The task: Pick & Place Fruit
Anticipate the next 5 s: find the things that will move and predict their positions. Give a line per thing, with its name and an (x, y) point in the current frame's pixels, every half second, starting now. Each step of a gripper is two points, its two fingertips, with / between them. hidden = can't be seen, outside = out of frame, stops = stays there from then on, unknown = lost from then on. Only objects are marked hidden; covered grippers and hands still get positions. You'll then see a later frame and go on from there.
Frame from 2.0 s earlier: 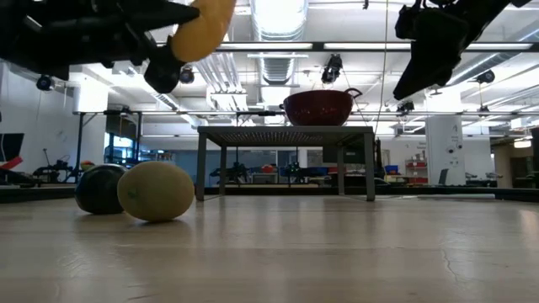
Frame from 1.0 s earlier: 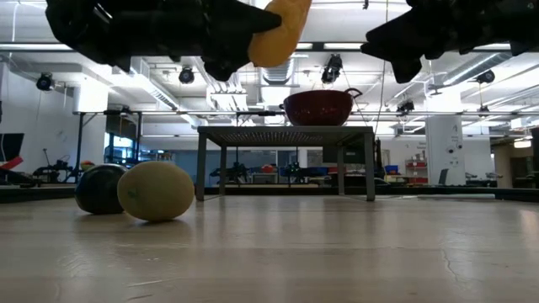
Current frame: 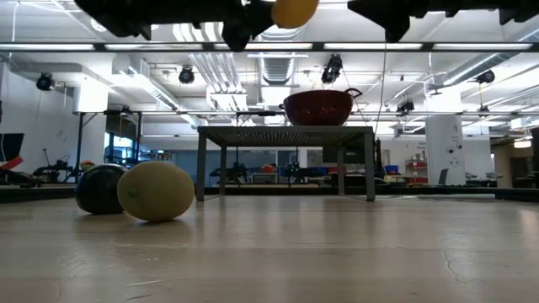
orange mango: (297, 0) (302, 0) (318, 0) (318, 0) (320, 1) (321, 1) (320, 1) (320, 3) (320, 5) (320, 7) (323, 11)
robot's left gripper: (296, 7)/outside outside (309, 2)/outside (309, 8)/outside (315, 9)/outside (315, 11)/outside (315, 11)/outside (315, 11)/outside (315, 14)/outside (307, 26)/outside (247, 61)/(256, 44)
robot's right gripper: outside/(347, 8) outside outside outside outside/(303, 5) outside/(301, 6) outside/(301, 2) outside/(301, 2) outside/(301, 3) outside/(302, 7) outside/(309, 6)

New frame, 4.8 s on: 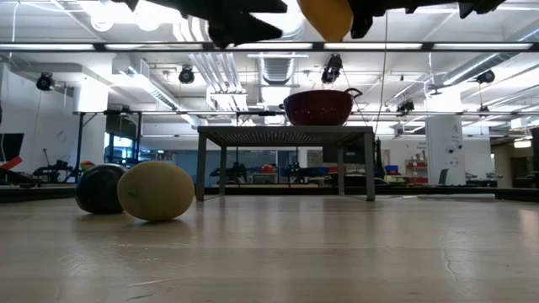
orange mango: (324, 6) (320, 19) (324, 27) (318, 56) (319, 69) (321, 82) (322, 93) (324, 95) (326, 96) stops
robot's left gripper: (276, 34)/(282, 11) (232, 98)/(244, 85) (231, 106)/(244, 91) (232, 104)/(246, 88) stops
robot's right gripper: outside/(307, 7) (306, 4)/(307, 22) (309, 21)/(316, 32) (303, 51)/(313, 58) (303, 80)/(313, 84) (308, 91)/(318, 94) (310, 94)/(321, 97) (312, 96)/(323, 99) (313, 97)/(324, 100) (312, 97)/(326, 100) (307, 85)/(322, 89)

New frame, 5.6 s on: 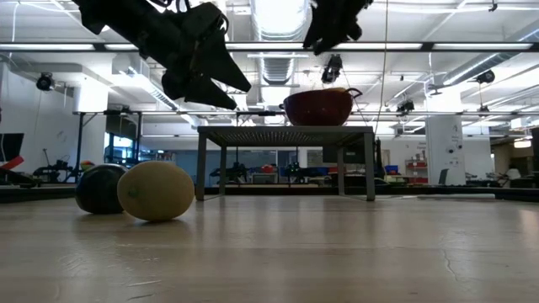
robot's left gripper: (231, 105)/(245, 88) (229, 109)/(243, 93) (229, 109)/(243, 92) (229, 106)/(240, 87) (229, 106)/(240, 87) (229, 106)/(240, 87) (236, 97)/(249, 76) (237, 96)/(250, 72) (234, 94)/(245, 69) (218, 87)/(226, 57) (210, 98)/(217, 69)
robot's right gripper: (306, 50)/(316, 56) (316, 17)/(319, 28) outside (427, 35)/(418, 42) (412, 79)/(410, 79) (407, 80)/(405, 79) (406, 79)/(403, 79) (403, 80)/(401, 79) (403, 78)/(401, 78) (401, 56)/(400, 57) (407, 57)/(406, 58)

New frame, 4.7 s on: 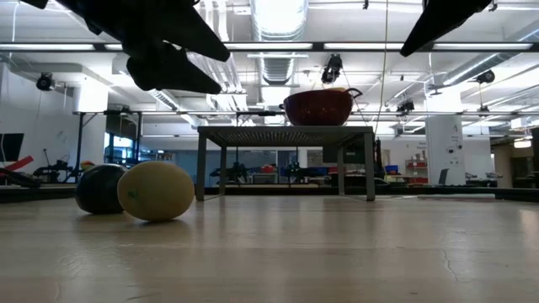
robot's left gripper: (216, 88)/(224, 57) (208, 109)/(215, 83) (218, 104)/(225, 79) (206, 118)/(212, 95) (177, 134)/(202, 104) (158, 170)/(189, 162) (142, 188)/(174, 187) (142, 193)/(172, 195) (144, 194)/(166, 196) (149, 189)/(170, 191) (147, 186)/(165, 189)
robot's right gripper: (403, 53)/(403, 55) (407, 57)/(406, 58) (407, 57)/(407, 58) (407, 57)/(406, 59) (407, 57)/(406, 59) (407, 58)/(406, 59) (407, 58)/(406, 59) (407, 58)/(406, 58) (407, 58)/(406, 58) (410, 60)/(409, 61) (415, 63)/(413, 64)

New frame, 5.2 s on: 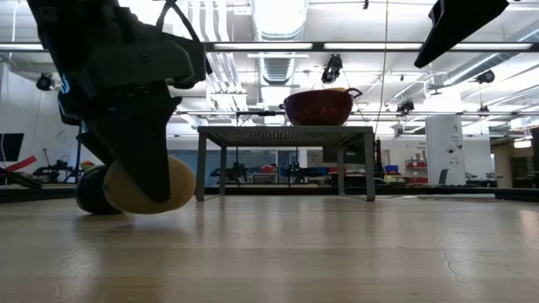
pale yellow oval melon: (149, 183) (160, 177) (202, 155) (257, 115) (323, 44) (260, 66) (227, 31) (219, 15) (221, 11) (226, 2) (228, 0)
robot's left gripper: (146, 185)/(163, 188) (151, 180)/(169, 182) (201, 160)/(221, 152) (255, 129)/(279, 114) (317, 62)/(339, 31) (256, 78)/(270, 62) (234, 49)/(234, 20) (232, 30)/(225, 6) (239, 11)/outside outside outside
robot's right gripper: (420, 65)/(417, 67) (421, 64)/(416, 66) (420, 64)/(415, 65) (405, 60)/(402, 59) (409, 74)/(405, 69) (414, 104)/(409, 96) (376, 69)/(375, 71) (348, 24)/(348, 33) outside outside outside

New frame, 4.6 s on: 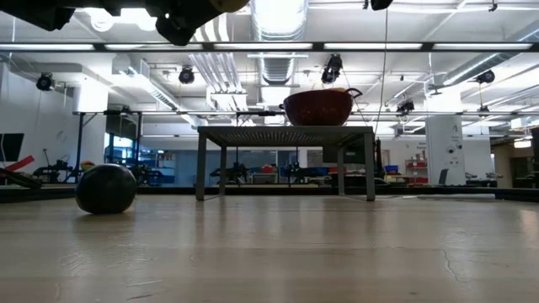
pale yellow oval melon: (227, 0) (228, 0) (247, 3) (262, 2) (278, 1) (293, 0) stops
robot's left gripper: outside outside (256, 13)/outside (286, 3)/outside outside outside outside outside (286, 7)/outside (260, 7)/outside (259, 5)/outside
robot's right gripper: outside outside outside outside outside outside outside outside outside outside outside/(298, 1)

